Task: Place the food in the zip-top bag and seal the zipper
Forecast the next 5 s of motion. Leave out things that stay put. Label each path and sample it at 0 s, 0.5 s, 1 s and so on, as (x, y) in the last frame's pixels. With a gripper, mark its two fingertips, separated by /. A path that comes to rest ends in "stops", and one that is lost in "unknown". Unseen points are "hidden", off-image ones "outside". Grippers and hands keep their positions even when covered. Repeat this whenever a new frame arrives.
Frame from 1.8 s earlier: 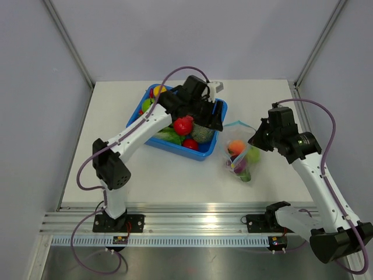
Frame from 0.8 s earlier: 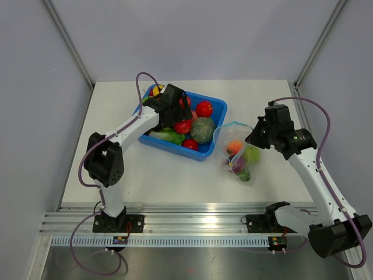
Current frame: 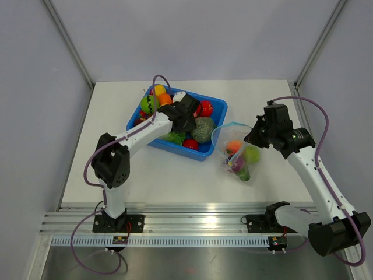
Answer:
small green striped watermelon: (150, 104) (150, 104) hidden (150, 104) (150, 105) (150, 105) (148, 106) (171, 118) (209, 126) (229, 134) (231, 146)
robot's left gripper: (182, 130)/(191, 128) (180, 120)/(198, 118) (150, 100)/(171, 96) (131, 99)/(151, 93) (140, 106)/(159, 101) (142, 108)/(160, 104) (140, 108)/(157, 105) (163, 116)/(180, 117) (204, 126)/(218, 130) (224, 135)/(238, 136) (225, 141)/(242, 142)

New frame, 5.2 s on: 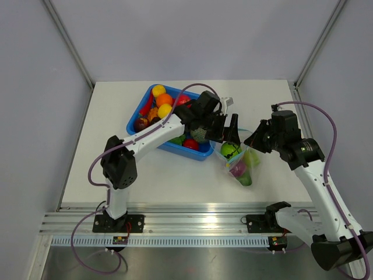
clear zip-top bag with blue zipper: (237, 155) (238, 156) (239, 153) (246, 137) (247, 143) (248, 148) (247, 152) (245, 153) stops
small green striped watermelon: (231, 150) (230, 152) (232, 150) (243, 140) (249, 145) (255, 150) (258, 153) (256, 152) stops
large yellow lemon: (166, 112) hidden (166, 112) hidden hidden (166, 112) (166, 112) (166, 113) (167, 113) (168, 113) (173, 113)
orange-pink peach: hidden hidden hidden (239, 134) (240, 142) (241, 149) (241, 152) (239, 153) stops
purple onion: (237, 169) (238, 169) (239, 167) (246, 157) (247, 162) (248, 167) stops
light green apple: (251, 158) (250, 158) (250, 155) (251, 135) hidden hidden hidden hidden hidden hidden hidden
green and orange mango: (243, 176) (244, 176) (245, 174) (251, 162) (251, 167) (251, 172) (252, 177) stops
robot's left gripper: (224, 142)/(240, 144) (210, 133)/(221, 138) (209, 146)/(217, 148) (232, 132)/(232, 132) (232, 139)/(232, 139) (231, 138)/(231, 138) (226, 128)/(240, 134) (160, 98)/(180, 96) (157, 112)/(176, 110) (159, 112)/(173, 110) (157, 103)/(173, 102)
robot's right gripper: (246, 142)/(246, 142) (246, 142)/(246, 142) (246, 142)/(246, 142) (256, 131)/(256, 131) (256, 146)/(256, 146) (263, 141)/(263, 141) (261, 142)/(261, 142) (258, 141)/(258, 141) (257, 140)/(257, 140) stops

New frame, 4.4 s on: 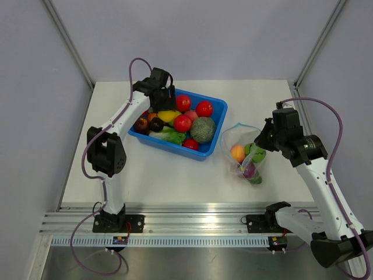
clear zip-top bag with blue zipper: (244, 152) (243, 152) (243, 153) (242, 153) (242, 153) (241, 155) (240, 155) (242, 153) (245, 147) (241, 127) (234, 125)
small green striped watermelon: (255, 152) (255, 152) (254, 153) (254, 153) (254, 153) (253, 153) (251, 153) (252, 151) (249, 146) (241, 125) (238, 124)
large yellow lemon: (167, 113) (172, 113) (177, 113) (197, 120) (230, 135) (234, 154) (232, 156) (235, 158) (239, 156) (241, 137) (234, 133)
orange-pink peach: (238, 153) (237, 153) (237, 153) (236, 153) (236, 153) hidden hidden hidden hidden (228, 136) (227, 135)
purple onion: (247, 170) (247, 170) (246, 170) (246, 170) (245, 170) (245, 171) (244, 171) (246, 171) (248, 168) (247, 143) (243, 142)
light green apple: hidden hidden hidden hidden hidden hidden hidden hidden (241, 145) (231, 129) hidden
robot's left gripper: (159, 112)/(174, 110) (156, 105)/(171, 104) (162, 107)/(178, 106) (196, 118)/(210, 122) (225, 130)/(237, 135) (225, 130)/(240, 139) (203, 132)/(216, 138) (220, 142)/(223, 144) (232, 133)/(232, 133) (228, 115)/(228, 115) (213, 112)/(213, 112)
robot's right gripper: (256, 140)/(256, 140) (255, 141)/(255, 141) (253, 140)/(253, 140) (253, 140)/(253, 140) (252, 140)/(252, 140) (253, 140)/(253, 140) (249, 140)/(249, 140) (246, 134)/(249, 134) (252, 144)/(265, 143) (251, 150)/(264, 149) (250, 149)/(260, 148)

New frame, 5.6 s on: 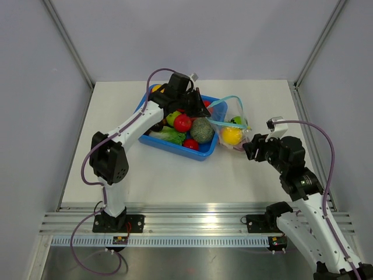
clear zip-top bag with blue zipper: (229, 124) (229, 124) (230, 126) (233, 135) (233, 154) (227, 169) stops
small green striped watermelon: (238, 125) (238, 125) (237, 127) (239, 134) (237, 152) (232, 167) (230, 166) stops
large yellow lemon: (232, 135) (232, 135) (233, 136) (234, 139) (229, 153) (213, 167) stops
orange-pink peach: (227, 137) (227, 138) (227, 140) (227, 147) (226, 168) (225, 186) stops
purple onion: (240, 143) (240, 143) (240, 146) (243, 153) (246, 169) (247, 180) (245, 178) stops
green and orange mango: hidden hidden hidden (246, 160) (247, 181) (251, 190) (249, 187) (250, 191) (250, 188) (247, 185) (249, 187)
robot's left gripper: (210, 114)/(210, 114) (211, 115)/(211, 115) (209, 116)/(211, 116) (193, 104)/(204, 110) (222, 114)/(222, 133) (231, 117)/(224, 140) (245, 135)/(241, 144) (243, 148)/(240, 157) (244, 150)/(241, 158) stops
robot's right gripper: (243, 144)/(254, 142) (237, 137)/(246, 135) (241, 135)/(241, 135) (243, 138)/(243, 138) (243, 146)/(243, 146) (238, 163)/(238, 163) stops

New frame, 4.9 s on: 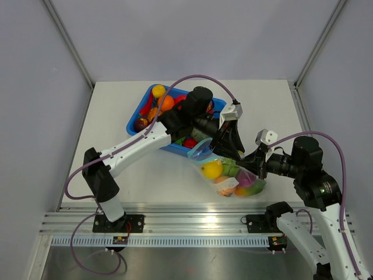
clear zip-top bag with blue zipper: (227, 170) (222, 169) (220, 170) (221, 171) (231, 167) (242, 165) (248, 161) (247, 153) (245, 150) (245, 145) (258, 120)
small green striped watermelon: (230, 167) (225, 164) (224, 163) (224, 164) (234, 161) (243, 158) (249, 154) (248, 148) (242, 145) (242, 141) (259, 116)
large yellow lemon: (212, 169) (208, 170) (210, 172) (210, 174) (218, 167) (227, 165) (233, 164) (235, 159) (230, 156) (231, 151) (246, 119)
orange-pink peach: (224, 185) (223, 184) (226, 183) (228, 184) (235, 179) (245, 178) (253, 174) (255, 166) (250, 163) (251, 158) (259, 134)
purple onion: (246, 178) (244, 174) (244, 171) (244, 171) (253, 168) (262, 165) (268, 159) (267, 149) (261, 146) (260, 144) hidden
green and orange mango: (250, 188) (245, 183) (243, 181) (244, 181) (256, 177) (268, 175) (272, 170) (267, 163) hidden hidden hidden
robot's left gripper: (245, 153)/(242, 160) (243, 156)/(243, 156) (242, 157)/(242, 157) (243, 156)/(243, 156) (244, 150)/(244, 150) (242, 148)/(242, 148) (238, 150)/(238, 150) (227, 152)/(227, 152) (212, 157)/(212, 157) (208, 161)/(208, 161) (234, 115)/(235, 116)
robot's right gripper: (236, 161)/(236, 161) (236, 161)/(236, 161) (237, 160)/(240, 155) (237, 157)/(237, 157) (244, 149)/(244, 149) (249, 147)/(249, 147) (261, 141)/(261, 141) (267, 129)/(267, 129) (266, 126)/(266, 126) (264, 124)/(264, 124) (279, 104)/(279, 104)

